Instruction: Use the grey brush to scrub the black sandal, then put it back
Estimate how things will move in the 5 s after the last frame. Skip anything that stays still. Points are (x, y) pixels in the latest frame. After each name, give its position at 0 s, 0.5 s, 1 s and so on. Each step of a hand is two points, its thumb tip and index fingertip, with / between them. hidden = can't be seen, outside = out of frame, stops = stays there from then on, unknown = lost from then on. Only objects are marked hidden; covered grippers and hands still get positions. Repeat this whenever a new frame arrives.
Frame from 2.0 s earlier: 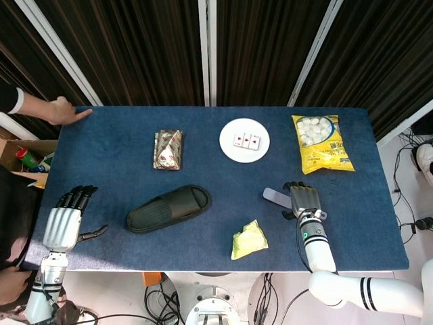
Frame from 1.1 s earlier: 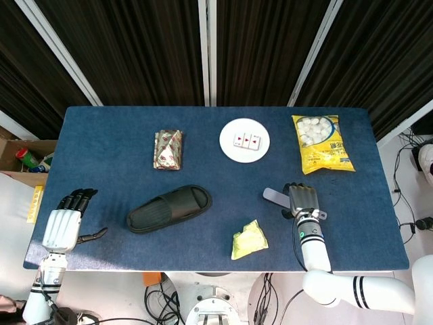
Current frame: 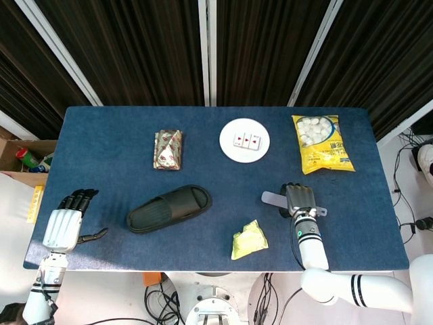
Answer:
grey brush: (293, 204) (292, 203) (292, 202) (290, 202) (285, 200) (264, 196) (232, 199) (206, 202) (200, 204) (213, 195) (216, 189)
left robot hand: (108, 228)/(98, 191) (108, 228)/(98, 191) (108, 228)/(98, 191) (108, 229)/(99, 192) (109, 229)/(100, 192) (114, 230)/(110, 196) (128, 230)/(134, 208) (138, 229)/(150, 216) stops
right robot hand: (280, 208)/(281, 192) (279, 207)/(280, 192) (279, 206)/(280, 191) (277, 205)/(279, 190) (271, 202)/(272, 186) (251, 200)/(250, 184) (219, 205)/(216, 187) (195, 211)/(189, 192) (189, 213)/(184, 194) (201, 202)/(197, 184) (204, 196)/(200, 178)

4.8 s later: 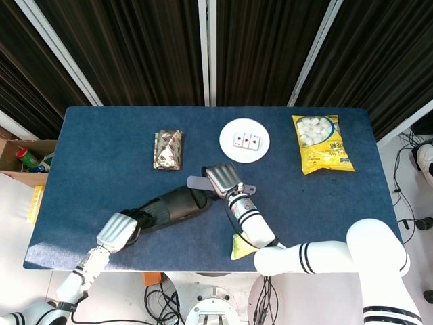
grey brush: (219, 186) (210, 197) (214, 196) (220, 191) (206, 208) (219, 197) (214, 197) (205, 203) (214, 197) (230, 187) (285, 198)
left robot hand: (140, 229)/(153, 219) (140, 228)/(153, 218) (141, 228)/(153, 218) (141, 228)/(153, 217) (141, 227)/(153, 217) (141, 227)/(152, 217) (141, 227)/(153, 216) (141, 227)/(153, 216) (141, 227)/(153, 216) (141, 227)/(152, 216) (137, 223)/(147, 199)
right robot hand: (207, 192)/(203, 175) (199, 204)/(194, 186) (204, 203)/(200, 184) (207, 197)/(205, 178) (197, 215)/(193, 195) (208, 203)/(205, 184) (203, 203)/(198, 184) (194, 210)/(188, 191) (203, 203)/(198, 185) (219, 192)/(215, 174) (272, 202)/(268, 186)

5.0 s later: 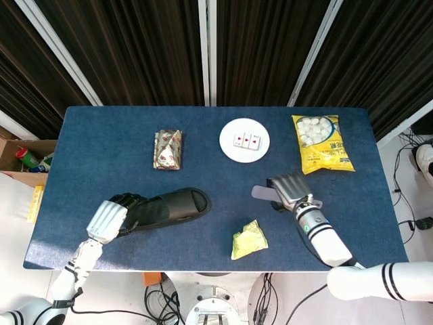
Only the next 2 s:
grey brush: (285, 198) (305, 213) (317, 221) (315, 220) (313, 221)
left robot hand: (137, 223)/(147, 199) (130, 218)/(136, 190) (125, 216)/(129, 185) stops
right robot hand: (272, 202)/(268, 186) (291, 219)/(287, 201) (304, 227)/(298, 209) (304, 224)/(296, 205) (304, 223)/(294, 202)

